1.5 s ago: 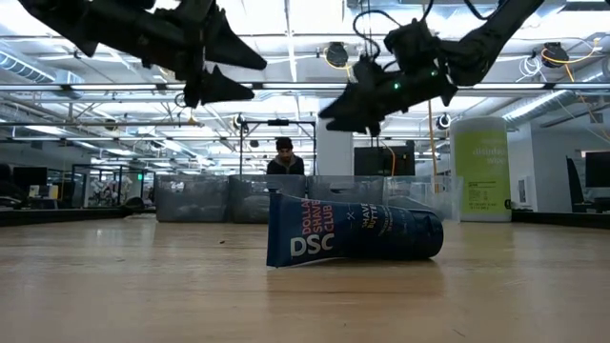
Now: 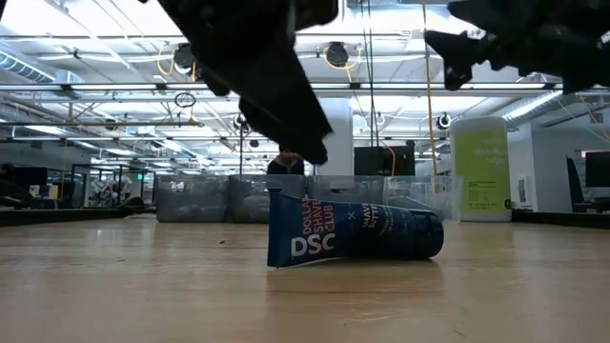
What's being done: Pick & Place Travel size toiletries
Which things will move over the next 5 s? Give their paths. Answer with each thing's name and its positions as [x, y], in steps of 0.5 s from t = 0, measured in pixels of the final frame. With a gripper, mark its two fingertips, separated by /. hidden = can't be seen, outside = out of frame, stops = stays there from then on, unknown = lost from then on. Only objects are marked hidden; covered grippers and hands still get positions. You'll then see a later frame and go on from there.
blue shave butter tube: [354, 231] [357, 230] [360, 230] [361, 230] [363, 229] [372, 219] [389, 198] [356, 134] [317, 63] [347, 47] [355, 47]
robot's left gripper: [329, 158]/[327, 135] [309, 242]/[317, 244] [298, 238]/[304, 258] [348, 224]/[342, 243] [354, 232]/[348, 232] [353, 230]/[352, 225] [376, 206]/[378, 206] [345, 147]/[345, 146] [318, 74]/[319, 71] [344, 56]/[346, 54] [351, 65]/[352, 64]
robot's right gripper: [444, 10]/[424, 34] outside/[436, 11] outside/[436, 15] outside/[436, 17] outside/[436, 17] outside/[436, 18] outside/[435, 20] outside/[435, 24] [425, 47]/[415, 65] [408, 54]/[396, 76] [366, 41]/[358, 73]

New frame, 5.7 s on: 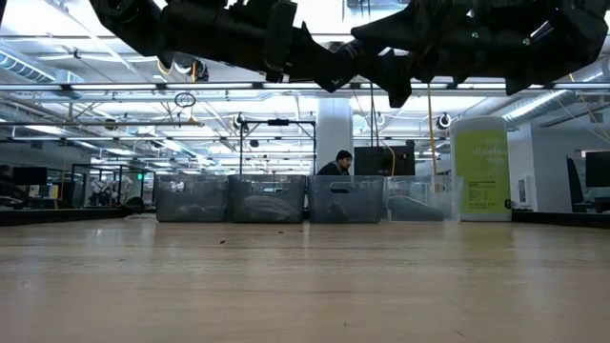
blue shave butter tube: [357, 56] [358, 59] [359, 62] [359, 71] [359, 84] [359, 91] [358, 114] [358, 150] [358, 186] [365, 193] [367, 196]
robot's left gripper: [350, 69]/[352, 69] [350, 69]/[352, 68] [345, 78]/[354, 66] [335, 44]/[349, 12] [246, 48]/[240, 18] [180, 65]/[164, 37] [149, 64]/[125, 36] [152, 86]/[127, 60] [154, 101]/[133, 78] stops
robot's right gripper: [353, 38]/[346, 63] [351, 45]/[348, 57] [351, 46]/[348, 57] [353, 82]/[352, 91] [357, 75]/[357, 84] [355, 81]/[356, 89] [339, 80]/[342, 86] [339, 142]/[345, 144] [336, 157]/[344, 160] [337, 96]/[343, 106] [399, 47]/[392, 67]

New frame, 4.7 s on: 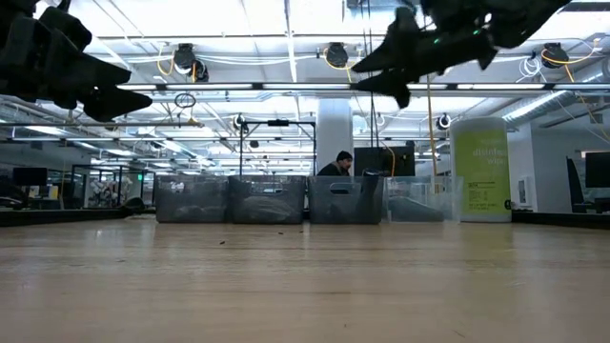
robot's right gripper: [356, 70]/[357, 85] [431, 40]/[418, 61] [476, 49]/[456, 74] outside [533, 4]/[500, 30] [454, 115]/[460, 123] [456, 113]/[463, 121] [460, 109]/[456, 118] [489, 87]/[473, 98] [494, 104]/[478, 112] [502, 106]/[483, 115]

